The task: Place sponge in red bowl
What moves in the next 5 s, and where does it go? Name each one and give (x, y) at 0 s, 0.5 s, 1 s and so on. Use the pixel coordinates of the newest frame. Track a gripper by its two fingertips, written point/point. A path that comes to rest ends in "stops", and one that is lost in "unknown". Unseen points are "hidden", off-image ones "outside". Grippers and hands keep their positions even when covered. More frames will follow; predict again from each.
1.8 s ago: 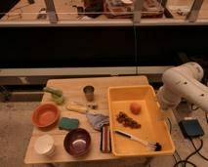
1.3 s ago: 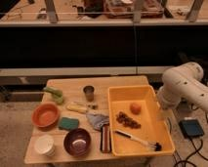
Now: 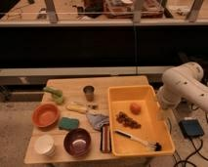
robot's right gripper: (160, 118)/(155, 99) (150, 115)/(144, 96) (125, 114)/(118, 95) (119, 114)/(110, 95) (118, 113)/(110, 95) (103, 106)/(97, 88) (83, 103)/(80, 85) (83, 103)/(80, 86) (77, 113)/(75, 97) (73, 120)/(72, 104) (71, 127)/(69, 110)

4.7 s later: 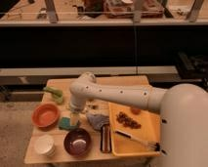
green sponge: (69, 124) (69, 124) (69, 124) (69, 124) (69, 124) (69, 124) (69, 124) (69, 124) (68, 124) (67, 122) (64, 116)
robot's right gripper: (72, 123)/(70, 107) (70, 129)/(68, 112) (68, 127)/(67, 110) (69, 122)/(68, 104) (63, 123)/(62, 105) (64, 126)/(63, 109) (67, 128)/(67, 111) (72, 129)/(72, 112) (72, 128)/(72, 116) (70, 122)/(70, 118) (69, 113)/(69, 109)

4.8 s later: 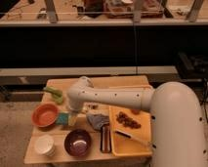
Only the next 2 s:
green sponge: (66, 119) (60, 111) (51, 111) (47, 109) (46, 108)
robot's right gripper: (70, 117)/(70, 114) (64, 107)/(64, 103) (54, 108)/(53, 104) (50, 112)/(49, 97) (49, 114)/(50, 95)

